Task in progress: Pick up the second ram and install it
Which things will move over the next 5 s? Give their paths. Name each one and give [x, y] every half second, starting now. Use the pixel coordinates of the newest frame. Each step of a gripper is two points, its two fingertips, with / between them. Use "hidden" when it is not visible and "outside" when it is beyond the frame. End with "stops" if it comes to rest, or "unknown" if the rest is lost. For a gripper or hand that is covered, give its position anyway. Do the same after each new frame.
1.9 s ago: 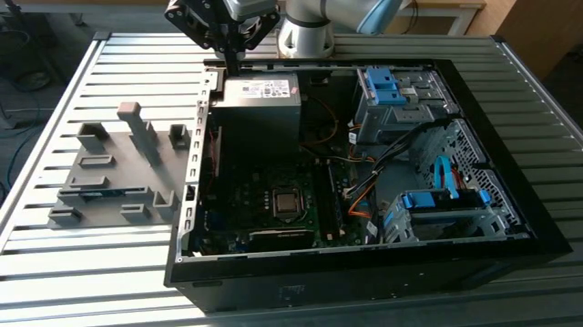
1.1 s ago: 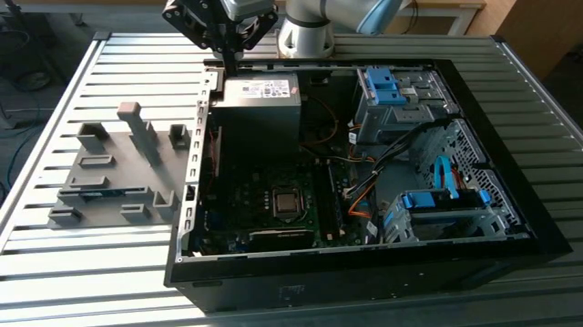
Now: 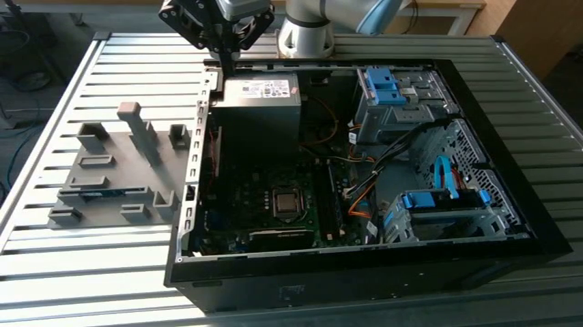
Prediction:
gripper: [230, 74]/[230, 74] [229, 74]/[228, 74] [227, 74]/[227, 74] [226, 74]/[226, 74] [225, 74]/[224, 74] [224, 74]/[223, 74] [223, 74]/[223, 74] [222, 74]/[222, 74] stops

